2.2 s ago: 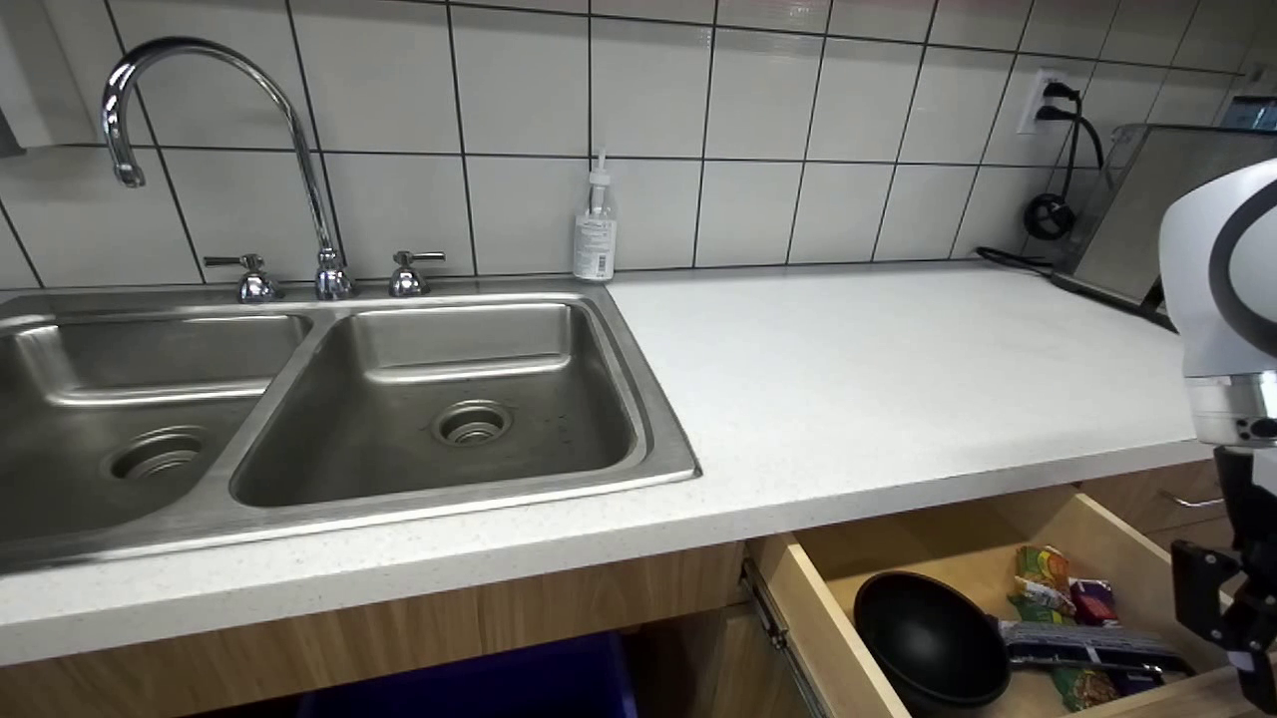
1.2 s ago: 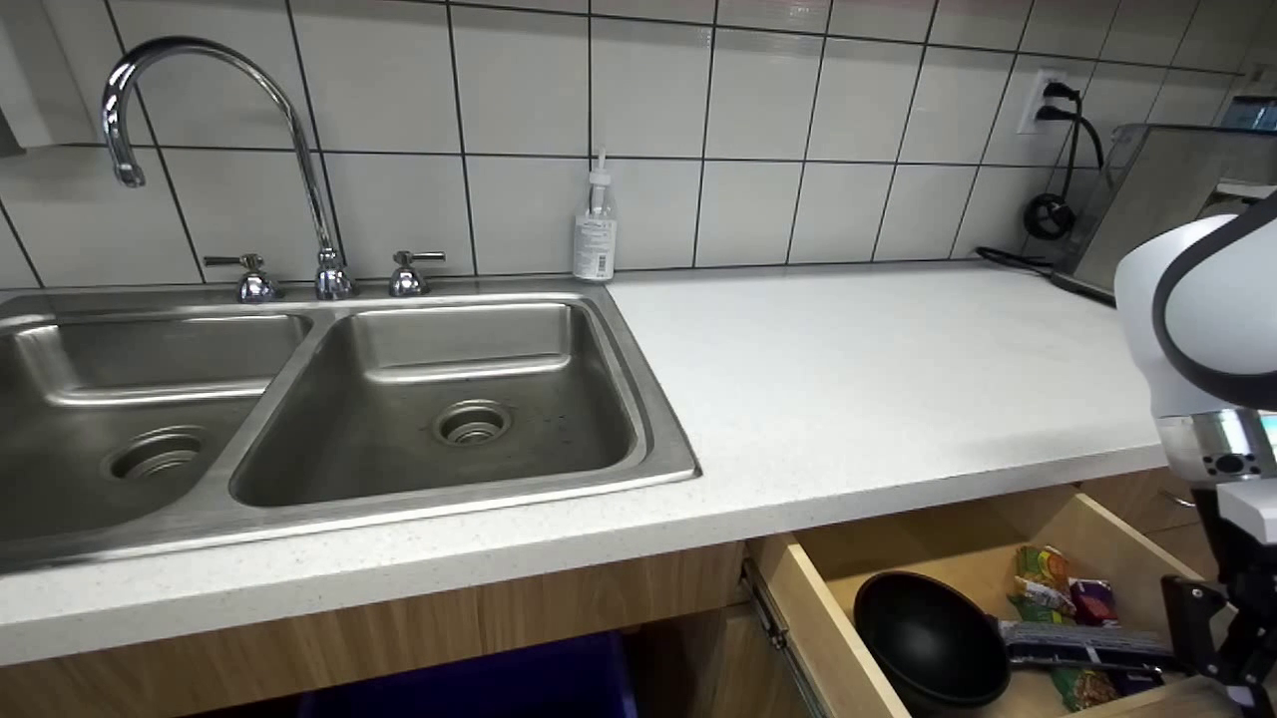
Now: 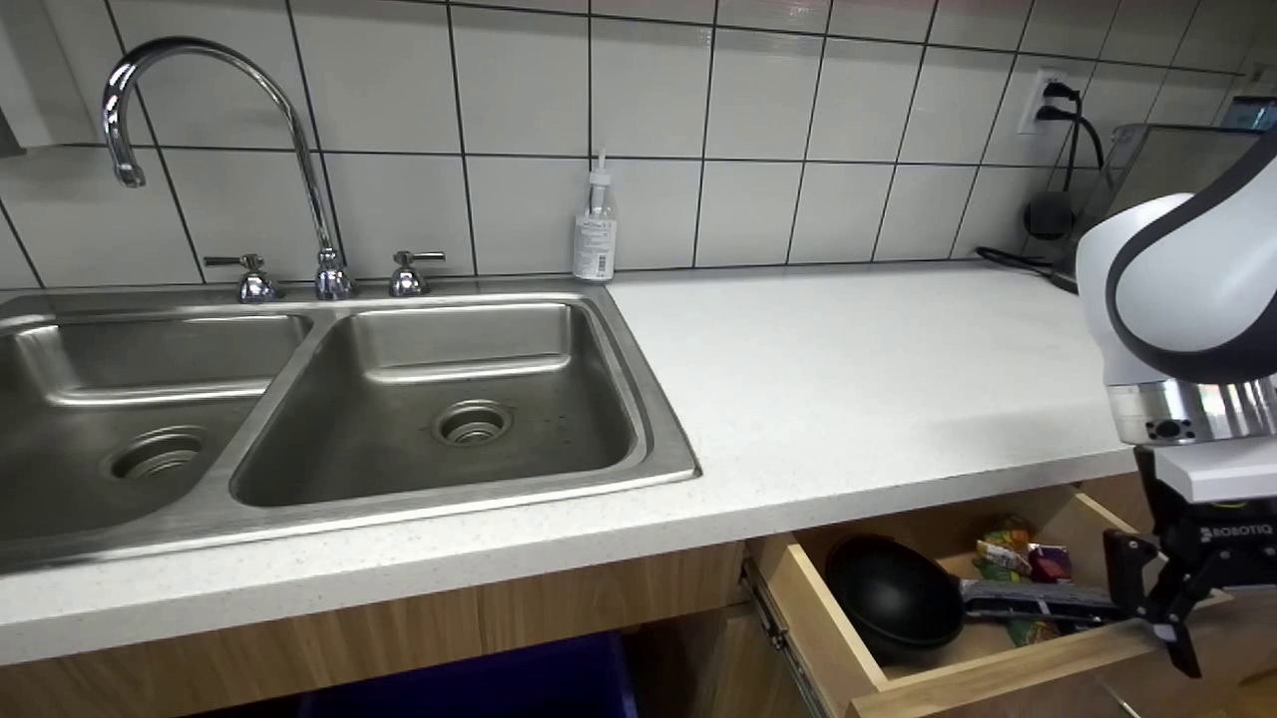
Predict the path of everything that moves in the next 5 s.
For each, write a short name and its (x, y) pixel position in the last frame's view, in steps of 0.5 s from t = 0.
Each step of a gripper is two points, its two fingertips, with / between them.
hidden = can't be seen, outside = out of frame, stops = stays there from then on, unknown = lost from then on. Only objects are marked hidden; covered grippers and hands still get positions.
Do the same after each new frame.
wooden drawer with metal handle: (988, 622) (971, 614) (964, 608) (960, 605) (958, 603) (956, 600) (954, 597) (951, 594) (946, 588) stops
gripper: outside/(1195, 676) (1264, 632)/(1138, 640) (1229, 628)/(1112, 635) (1209, 625)/(1096, 627) (1204, 615)/(1094, 615) (1209, 608)/(1097, 605) (1195, 606)/(1082, 596) (1195, 603)/(1079, 587) (1176, 580)/(1063, 561) (1154, 555)/(1047, 537) (1168, 570)/(1063, 564)

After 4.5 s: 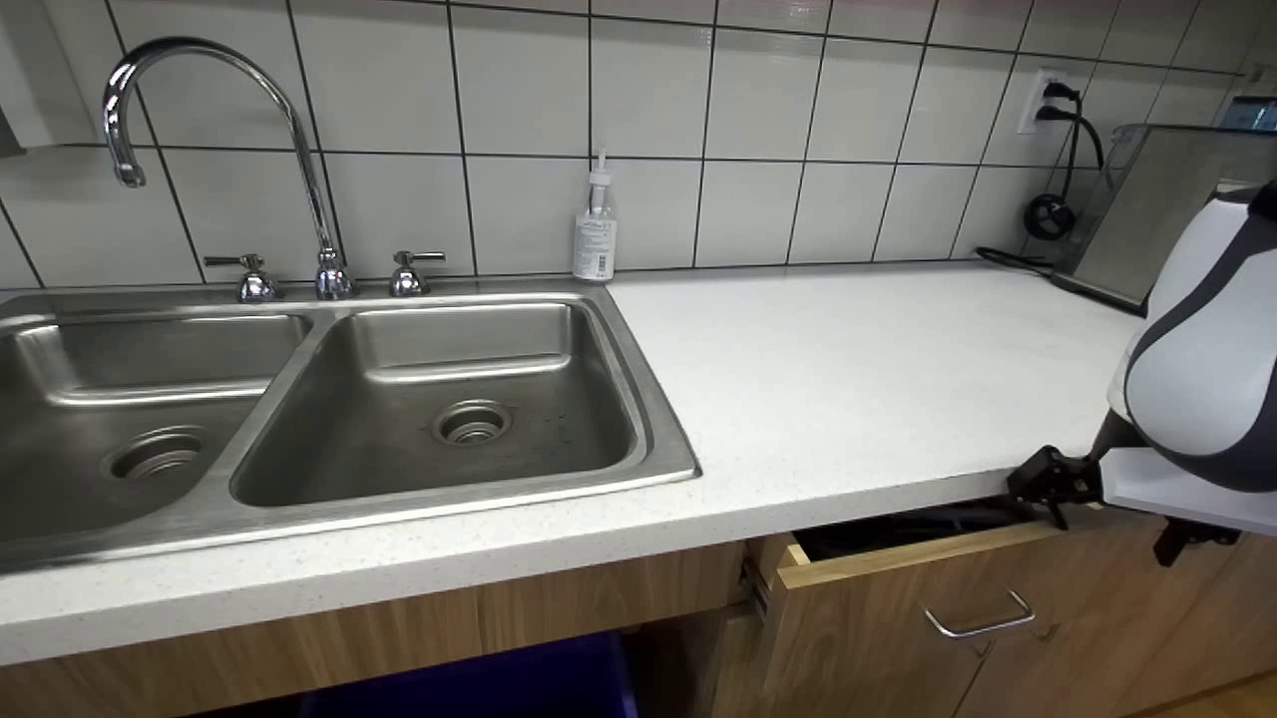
wooden drawer with metal handle: (944, 584) (944, 584) (944, 584) (944, 584) (944, 584) (939, 579) (934, 572) stops
gripper: (1154, 555)/(1047, 537) (1164, 569)/(1059, 562) (1237, 586)/(1132, 588) (1250, 588)/(1149, 595) (1177, 556)/(1088, 566) (1145, 554)/(1061, 565) (1122, 543)/(1039, 551) (1114, 541)/(1029, 545) (1112, 543)/(1027, 545) (1113, 540)/(1028, 542) (1117, 520)/(1031, 520)

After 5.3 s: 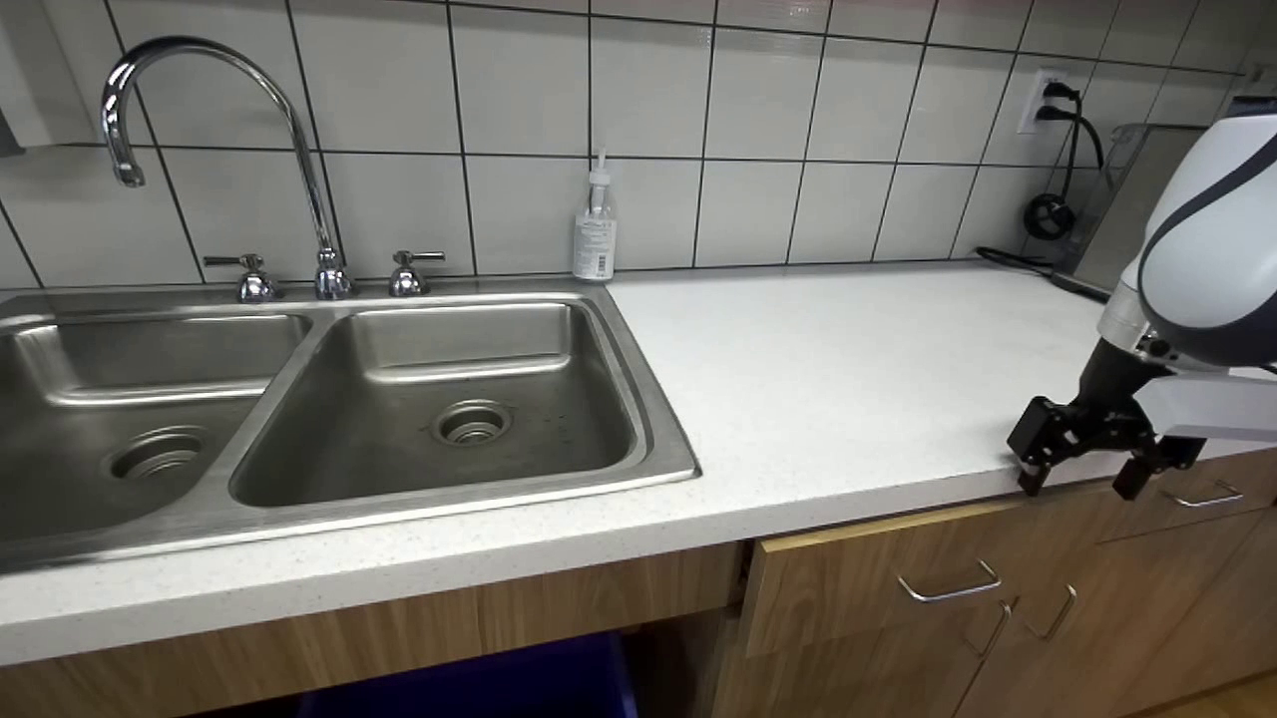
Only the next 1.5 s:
gripper: (1115, 493)/(1029, 492) (1118, 481)/(1032, 479) (1089, 415)/(1005, 408) (1087, 369)/(1005, 360)

